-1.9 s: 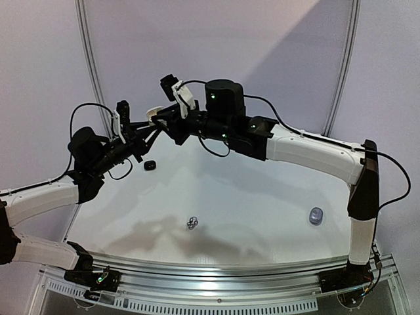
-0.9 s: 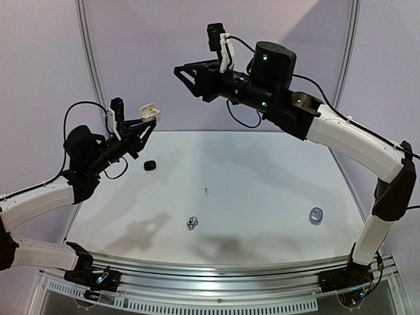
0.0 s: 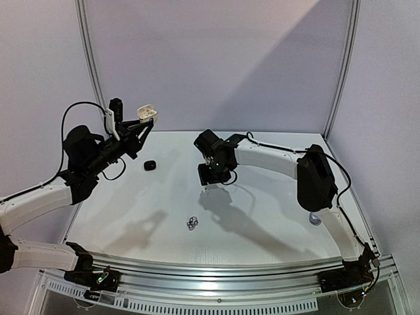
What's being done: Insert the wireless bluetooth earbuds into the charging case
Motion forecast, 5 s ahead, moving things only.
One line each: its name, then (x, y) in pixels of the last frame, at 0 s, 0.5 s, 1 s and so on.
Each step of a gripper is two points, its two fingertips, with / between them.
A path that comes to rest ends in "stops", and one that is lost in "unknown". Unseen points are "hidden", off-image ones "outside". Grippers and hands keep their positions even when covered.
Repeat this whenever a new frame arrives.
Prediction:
white earbud: (207, 191) (207, 191) (207, 193) hidden (213, 189) (213, 189) hidden hidden hidden (214, 202) (215, 202)
robot's right gripper: (202, 182)/(214, 181) (201, 187)/(208, 186) (205, 190)/(208, 190) (212, 195)/(213, 195) (219, 191)/(221, 191) (203, 172)/(215, 168) (208, 189)/(218, 185) (209, 190)/(214, 187) (207, 195)/(210, 194) (211, 198)/(215, 199) (217, 197)/(224, 199)

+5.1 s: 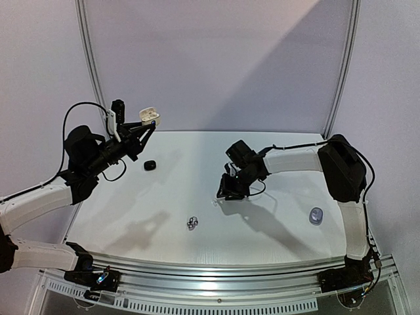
white charging case: (150, 117) (150, 117) (150, 117) (150, 117) (149, 113) (148, 109) (147, 108) (147, 107) (148, 108) (150, 110) (151, 110)
white earbud: (215, 202) (215, 202) (215, 203) (214, 200) (197, 129) (182, 70) hidden hidden hidden hidden hidden
robot's left gripper: (149, 123)/(153, 126) (149, 123)/(153, 126) (149, 123)/(153, 126) (149, 123)/(153, 126) (148, 121)/(152, 123) (148, 112)/(152, 115) (148, 110)/(152, 113) (149, 111)/(153, 114) stops
robot's right gripper: (218, 196)/(226, 198) (202, 192)/(215, 189) (213, 200)/(219, 198) (213, 198)/(217, 197) (197, 118)/(201, 117) (153, 71)/(157, 69) (137, 95)/(140, 92) (137, 101)/(140, 98) (138, 102)/(142, 98) (142, 105)/(145, 102) (144, 107)/(148, 104)

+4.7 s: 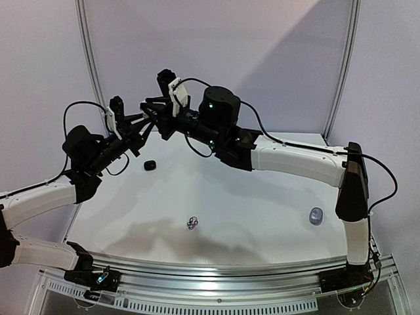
white charging case: (151, 110) (151, 110) (150, 109) (152, 111) (158, 122) (167, 141) (167, 143) (166, 137) (164, 134) stops
robot's left gripper: (150, 113)/(155, 117) (150, 114)/(155, 117) (150, 114)/(155, 117) (150, 115)/(154, 118) (158, 124)/(162, 131) (163, 142)/(165, 148) (162, 140)/(163, 146) (161, 140)/(163, 146) (164, 136)/(165, 141) stops
robot's right gripper: (143, 106)/(147, 103) (146, 107)/(149, 105) (145, 109)/(151, 105) (144, 107)/(153, 100) (165, 55)/(182, 49) (162, 113)/(176, 105) (164, 136)/(177, 127) (174, 150)/(187, 138) (178, 126)/(191, 111) (171, 123)/(176, 115) (165, 134)/(167, 129)

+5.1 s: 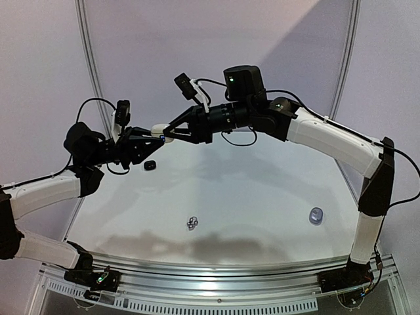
white charging case: (163, 133) (163, 133) (162, 132) (162, 131) (193, 128) (213, 158) (194, 171) (192, 174) (198, 175) (201, 175) (201, 175)
robot's left gripper: (163, 136)/(162, 141) (163, 137)/(162, 141) (163, 136)/(162, 140) (163, 135)/(162, 139) (157, 124)/(165, 137) (150, 132)/(165, 141) (150, 134)/(165, 143) (150, 134)/(165, 143) (150, 135)/(165, 144) stops
robot's right gripper: (164, 134)/(166, 130) (164, 134)/(166, 131) (164, 140)/(167, 135) (165, 138)/(167, 135) (191, 133)/(193, 133) (217, 157)/(220, 159) (192, 166)/(195, 169) (187, 173)/(192, 179) (203, 158)/(214, 166) (267, 165)/(293, 168) (314, 211)/(334, 219)

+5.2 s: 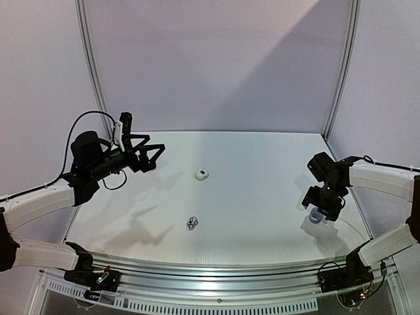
purple charging case: (316, 216) (314, 215) (312, 212) (297, 189) (264, 141) hidden hidden (167, 132) (167, 129) (166, 126) (165, 123)
robot's left gripper: (148, 137)/(163, 146) (148, 137)/(163, 147) (148, 137)/(163, 147) (149, 137)/(163, 147) (160, 131)/(164, 146) (164, 132)/(165, 144) (165, 135)/(166, 138) (162, 131)/(162, 136) (161, 124)/(160, 129) stops
robot's right gripper: (307, 207)/(326, 217) (303, 211)/(319, 219) (305, 215)/(315, 219) (300, 197)/(312, 199) (222, 136)/(234, 126) (175, 149)/(181, 133) (171, 149)/(175, 132) (172, 147)/(190, 120) (186, 123)/(192, 116) (172, 131)/(176, 126) (171, 130)/(172, 127)

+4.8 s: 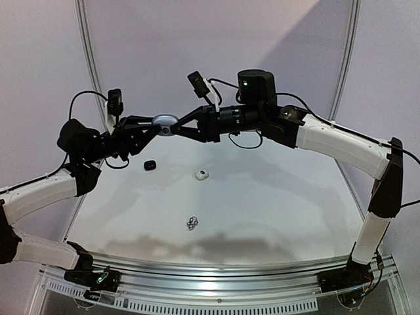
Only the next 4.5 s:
purple charging case: (165, 125) (163, 118) (164, 124) (164, 129) (164, 128) (164, 129) (165, 133) (166, 138) stops
robot's left gripper: (161, 121)/(159, 127) (165, 127)/(163, 138) (165, 131)/(162, 141) (164, 131)/(162, 140) (164, 132)/(162, 138) (165, 132)/(163, 139) (165, 136)/(164, 145) (165, 140)/(165, 151) stops
robot's right gripper: (171, 131)/(173, 128) (171, 126)/(173, 122) (170, 133)/(172, 127) (170, 135)/(173, 129) (169, 134)/(172, 128) (168, 138)/(176, 123) (167, 142)/(175, 127) (166, 143)/(174, 129) (165, 139)/(175, 125) (162, 118)/(173, 107)

